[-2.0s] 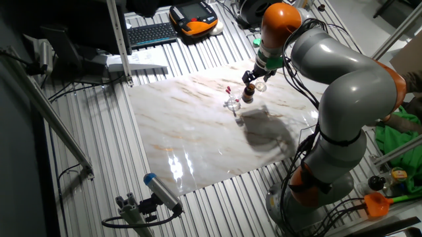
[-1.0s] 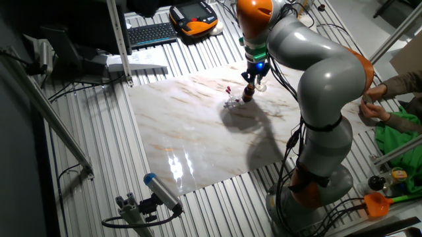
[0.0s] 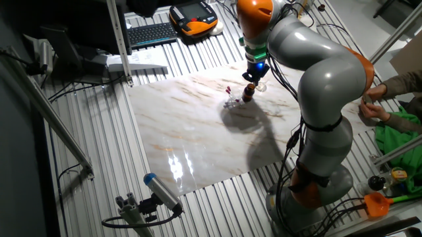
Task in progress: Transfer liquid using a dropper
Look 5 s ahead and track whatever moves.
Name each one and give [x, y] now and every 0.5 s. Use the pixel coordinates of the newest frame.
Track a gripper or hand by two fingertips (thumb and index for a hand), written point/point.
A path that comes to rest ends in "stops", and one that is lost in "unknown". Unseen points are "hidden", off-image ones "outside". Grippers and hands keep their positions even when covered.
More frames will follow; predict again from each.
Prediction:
human hand on the left: [365, 104]/[361, 103] [366, 105]/[361, 105] [369, 109]/[365, 112] [371, 110]/[366, 114] outside outside [369, 109]/[364, 113] stops

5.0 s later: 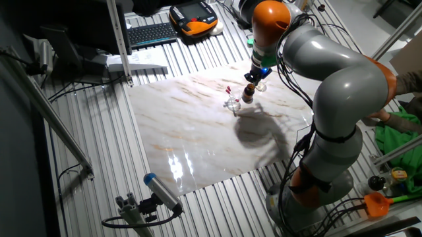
gripper: [254, 84]/[254, 84] [252, 86]/[252, 86] [242, 93]/[248, 93] [233, 97]/[246, 95] [230, 100]/[243, 98] [231, 101]/[242, 99] [233, 102]/[240, 101] [233, 102]/[239, 101] [234, 102]/[238, 101] [235, 101]/[237, 101] [236, 99]/[237, 99]

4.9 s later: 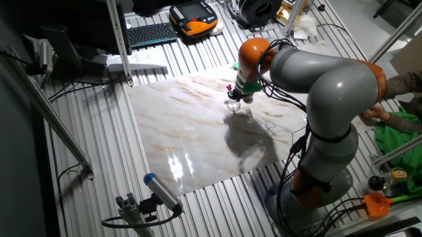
clear dropper with red bulb: [233, 93] [239, 90] [242, 90] [245, 89] [250, 88] [254, 86] [255, 86] [255, 87] [253, 88] [251, 90] [250, 90]
gripper: [236, 100]/[236, 100] [240, 95]/[241, 95] [241, 93]/[242, 93] [243, 94]/[244, 94] [248, 91]/[249, 91] [255, 85]/[256, 85] [256, 85]/[256, 85] [255, 86]/[256, 86] [254, 87]/[254, 87] stops

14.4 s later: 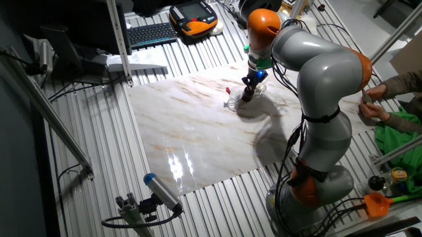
clear dropper with red bulb: [251, 90] [252, 87] [253, 85] [255, 82] [257, 81] [258, 80] [259, 80] [261, 78] [264, 77] stops
gripper: [250, 88]/[252, 88] [251, 87]/[253, 87] [253, 84]/[255, 84] [255, 81]/[257, 81] [257, 80]/[259, 80] [259, 79]/[260, 79] [259, 79]/[261, 79] [261, 76]/[263, 76] [265, 72]/[266, 72] stops

